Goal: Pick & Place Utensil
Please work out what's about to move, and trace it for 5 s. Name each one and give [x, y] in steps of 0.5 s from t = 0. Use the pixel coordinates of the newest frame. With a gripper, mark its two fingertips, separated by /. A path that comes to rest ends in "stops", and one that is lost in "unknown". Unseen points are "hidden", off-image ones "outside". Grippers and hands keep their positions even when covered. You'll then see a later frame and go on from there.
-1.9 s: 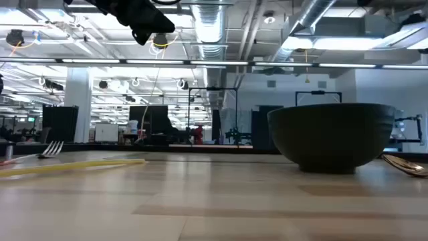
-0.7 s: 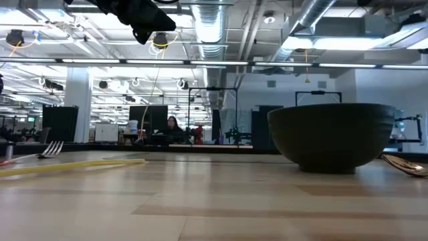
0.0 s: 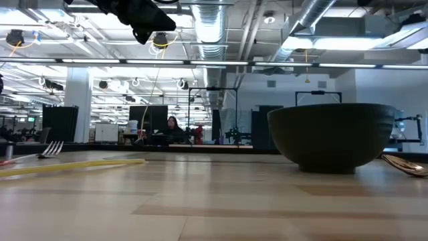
dark green bowl: [331, 137] [331, 137] [331, 137] [331, 137] [331, 137] [331, 137] [331, 137] [331, 137] [331, 137] [336, 132] [342, 127]
robot's left gripper: [175, 28]/[174, 26] [169, 16]/[169, 14] [139, 17]/[138, 15] [128, 23]/[127, 21] [130, 41]/[129, 39] [131, 36]/[130, 34] [133, 33]/[132, 30] [141, 36]/[136, 26] [146, 49]/[142, 39] stops
robot's right gripper: outside outside outside outside outside outside [326, 3]/[326, 3] [317, 23]/[309, 33] [315, 87]/[309, 96] [318, 135]/[315, 139] [314, 137]/[313, 138]

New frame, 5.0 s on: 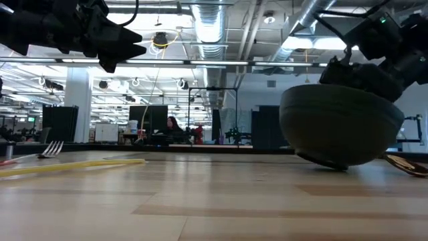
dark green bowl: [342, 127] [300, 130] [258, 134] [216, 138] stops
robot's left gripper: [146, 50]/[142, 39] [147, 49]/[143, 39] [147, 49]/[143, 39] [147, 49]/[143, 39] [147, 49]/[143, 39] [147, 49]/[143, 39] [147, 51]/[145, 41] [150, 62]/[149, 54] [174, 55]/[175, 49] [152, 90]/[155, 85] [70, 122]/[77, 121]
robot's right gripper: [314, 137]/[313, 138] [255, 85]/[255, 85] [221, 113]/[221, 113] [223, 131]/[223, 131] [223, 131]/[224, 131] [221, 131]/[225, 131] [217, 117]/[222, 117] [235, 69]/[239, 71] [274, 24]/[273, 28] [286, 58]/[285, 62] [282, 58]/[282, 62]

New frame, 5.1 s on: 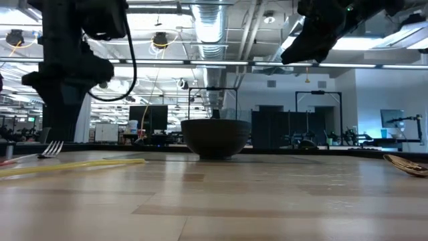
red-handled fork: [30, 155] [30, 155] [30, 155] [29, 154] [31, 155] [48, 145] [78, 105] [142, 60] [184, 59] [196, 87] [198, 104]
robot's left gripper: [63, 125]/[72, 124] [40, 140]/[53, 142] [12, 149]/[27, 154] [12, 154]/[27, 158] [11, 161]/[20, 163] [54, 146]/[54, 146] [96, 106]/[97, 106] [158, 62]/[158, 62] [187, 76]/[188, 75] [196, 93]/[197, 92] [198, 112]/[199, 111]

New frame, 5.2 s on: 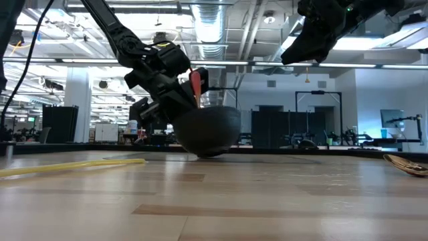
dark green bowl: [207, 131] [204, 131] [209, 133] [216, 136] [218, 137] [219, 138] [222, 137] [228, 129] [225, 127] [226, 137] [222, 139]
red-handled fork: [199, 108] [195, 132] [170, 142] [144, 151] [137, 154] stops
robot's left gripper: [199, 115]/[200, 114] [200, 117]/[204, 115] [201, 122]/[205, 120] [205, 117]/[209, 114] [206, 104]/[209, 99] [193, 41]/[193, 38] [173, 59]/[171, 51] [171, 63]/[169, 54] [173, 98]/[173, 91] [155, 132]/[155, 128] [127, 156]/[127, 156]
robot's right gripper: [282, 58]/[282, 62] [282, 58]/[282, 62] [282, 58]/[282, 62] [233, 58]/[235, 61] [224, 81]/[225, 83] [238, 112]/[242, 113] [236, 129]/[240, 130] [233, 126]/[234, 126] [235, 126]/[235, 126] [235, 134]/[236, 134] [226, 126]/[231, 127]

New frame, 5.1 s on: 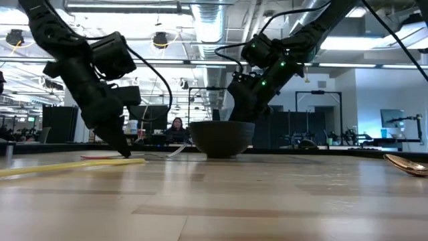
red-handled fork: [137, 154] [137, 154] [137, 152] [139, 148] [140, 143] [144, 134] [160, 109] [186, 94] [196, 116] [199, 123] [200, 124]
robot's left gripper: [126, 159]/[126, 159] [128, 161]/[128, 161] [126, 165]/[126, 165] [131, 154]/[131, 154] [143, 141]/[143, 141] [135, 143]/[135, 143] [167, 95]/[167, 95] [182, 94]/[182, 94] [192, 115]/[192, 115] [193, 121]/[193, 121] [196, 122]/[196, 123]
robot's right gripper: [226, 126]/[231, 127] [225, 125]/[230, 127] [223, 123]/[228, 124] [224, 117]/[228, 118] [225, 100]/[228, 101] [239, 106]/[240, 107] [238, 105]/[239, 106] [261, 103]/[262, 103] [256, 119]/[258, 119] [235, 118]/[237, 119] [237, 134]/[239, 134]

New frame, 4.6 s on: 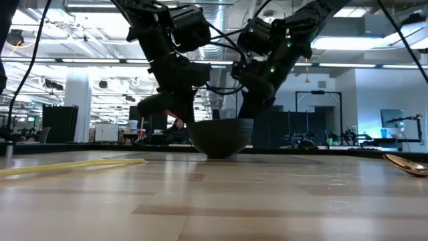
robot's left gripper: [192, 125]/[192, 125] [196, 123]/[196, 123] [203, 117]/[199, 121] [206, 103]/[202, 110] [200, 71]/[199, 77] [153, 76]/[152, 75] [150, 84]/[149, 83] [153, 80]/[153, 78] [153, 80]/[153, 78] [155, 77]/[155, 75] [156, 76]/[156, 74]
robot's right gripper: [236, 124]/[238, 125] [237, 133]/[239, 133] [238, 134]/[239, 134] [237, 133]/[239, 133] [235, 130]/[237, 130] [232, 113]/[234, 114] [260, 50]/[262, 53] [305, 71]/[307, 75] [363, 86]/[367, 92] outside outside

